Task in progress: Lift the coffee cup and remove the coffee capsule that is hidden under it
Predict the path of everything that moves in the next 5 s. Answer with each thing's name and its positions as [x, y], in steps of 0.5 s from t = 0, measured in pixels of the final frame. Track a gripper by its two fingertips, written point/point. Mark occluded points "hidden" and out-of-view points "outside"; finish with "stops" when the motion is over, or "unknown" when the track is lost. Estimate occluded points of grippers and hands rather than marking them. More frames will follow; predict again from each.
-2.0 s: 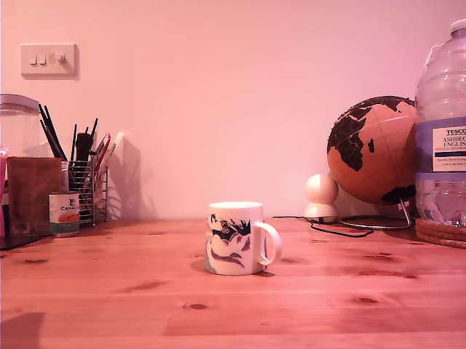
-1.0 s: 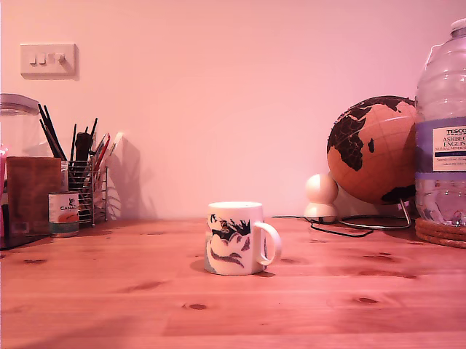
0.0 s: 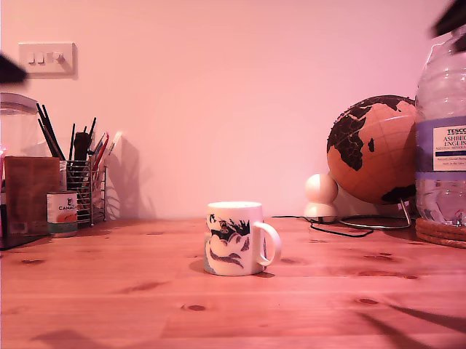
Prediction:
white illustrated mug: [240, 238] [240, 238] [240, 238] [240, 238] [240, 238] [241, 238] [242, 238] [237, 229] [226, 227] [238, 226] [239, 232]
robot's left gripper: [23, 78]/[23, 77] [106, 114]/[106, 114] [142, 144]/[142, 144] [150, 152]/[150, 151] [152, 147]/[152, 147] [152, 147]/[152, 147] [152, 147]/[152, 147] [152, 155]/[152, 154] [161, 198]/[161, 198] [163, 194]/[164, 193] [165, 188]/[166, 188]
robot's right gripper: [436, 36]/[454, 48] [317, 74]/[342, 93] [282, 142]/[308, 154] [268, 211]/[289, 212] [260, 230]/[279, 225] [259, 244]/[274, 240] [268, 246]/[273, 244] [258, 224]/[264, 223] [242, 204]/[247, 203] [253, 204]/[258, 203] [257, 238]/[262, 237]

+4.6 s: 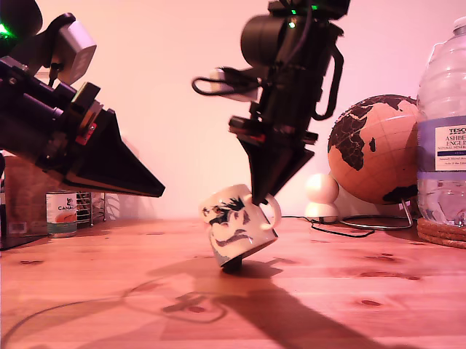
white illustrated mug: [240, 225] [239, 233] [238, 238] [238, 238] [238, 238] [237, 238] [237, 238] [229, 224] [228, 228] [232, 236] [246, 236]
robot's left gripper: [164, 192]/[164, 192] [166, 187]/[166, 186] [178, 155]/[178, 155] [178, 155]/[178, 155] [178, 155]/[178, 155] [177, 156]/[178, 156] [175, 161]/[175, 161] [175, 181]/[176, 181] stops
robot's right gripper: [255, 206]/[260, 205] [261, 244]/[266, 243] [261, 244]/[268, 243] [253, 243]/[268, 240] [257, 269]/[266, 266] [258, 268]/[263, 266] [258, 265]/[264, 264] [247, 216]/[252, 215] [247, 223]/[253, 223] [254, 264]/[258, 263] [272, 265]/[276, 264]

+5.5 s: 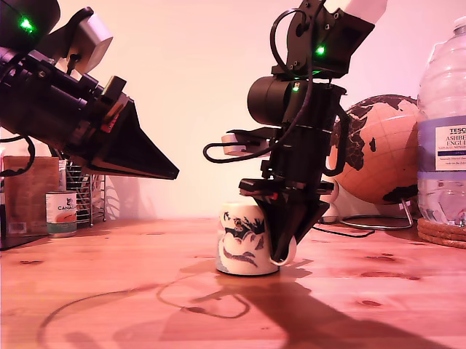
white illustrated mug: [252, 238] [248, 241] [241, 240] [241, 240] [240, 240] [239, 238] [236, 232] [234, 227] [233, 228] [235, 237] [236, 239]
robot's right gripper: [274, 262]/[278, 261] [264, 265]/[275, 262] [255, 240]/[268, 238] [257, 254]/[268, 251] [262, 271]/[269, 269] [262, 270]/[267, 269] [259, 270]/[264, 268] [257, 240]/[262, 238] [255, 235]/[260, 234] [258, 257]/[262, 255] [261, 263]/[265, 262]

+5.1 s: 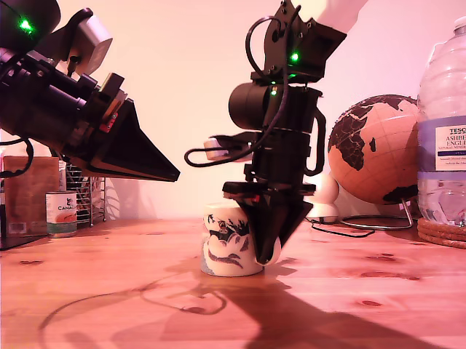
white illustrated mug: [237, 239] [236, 239] [236, 239] [236, 238] [235, 237] [233, 229] [230, 208] [238, 173] [254, 157] [261, 156] [261, 156]
robot's left gripper: [179, 177]/[179, 176] [179, 177]/[179, 176] [179, 177]/[179, 176] [179, 177]/[179, 176] [179, 177]/[179, 177] [177, 177]/[177, 177] [177, 173]/[177, 173] [195, 203]/[203, 201] [216, 218]/[237, 216] [236, 230]/[257, 233] [238, 225]/[260, 228]
robot's right gripper: [260, 264]/[267, 263] [262, 268]/[275, 264] [253, 244]/[265, 242] [258, 245]/[263, 244] [252, 245]/[257, 244] [250, 218]/[255, 218] [245, 210]/[250, 209] [244, 156]/[249, 156] [275, 155]/[280, 156] stops

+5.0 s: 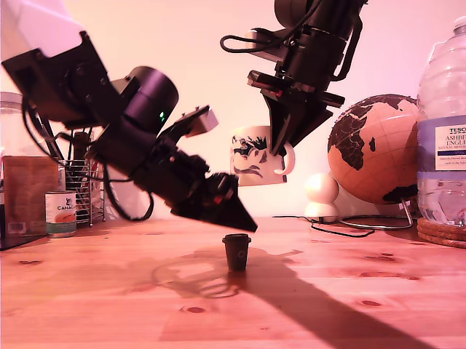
white illustrated mug: [261, 156] [262, 155] [261, 154] [260, 154] [260, 155] [253, 157] [242, 179] [231, 213] [231, 224] [234, 228] [235, 235]
black coffee capsule: [237, 252] [237, 252] [238, 252] [238, 252] [219, 243] [181, 238] [156, 241] [143, 245] stops
robot's left gripper: [238, 225]/[260, 228] [237, 227]/[258, 231] [236, 244]/[257, 249] [241, 244]/[255, 247] [224, 244]/[237, 246] [181, 232]/[194, 233] [145, 242]/[158, 244] [141, 243]/[153, 244] stops
robot's right gripper: [274, 154]/[279, 155] [275, 153]/[280, 154] [273, 153]/[278, 154] [273, 153]/[278, 153] [274, 153]/[279, 154] [269, 153]/[275, 154] [245, 205]/[250, 205] [242, 210]/[248, 210] [243, 222]/[248, 222] [246, 226]/[252, 226] [248, 239]/[257, 239]

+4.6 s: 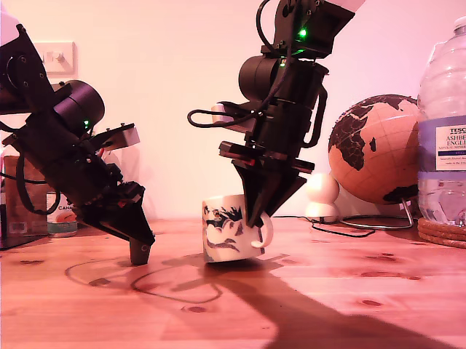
robot's left gripper: [140, 243]/[153, 244] [142, 243]/[155, 244] [143, 243]/[157, 244] [142, 238]/[159, 237] [144, 174]/[153, 170] [153, 133]/[154, 133] [154, 79]/[155, 79] [156, 68]/[156, 67] [133, 56]/[133, 56] outside outside
robot's right gripper: [248, 227]/[254, 227] [245, 243]/[255, 243] [238, 219]/[254, 220] [234, 168]/[249, 170] [231, 166]/[238, 168] [237, 132]/[237, 132] [252, 70]/[253, 71] [277, 54]/[278, 54] [299, 18]/[300, 18] outside outside

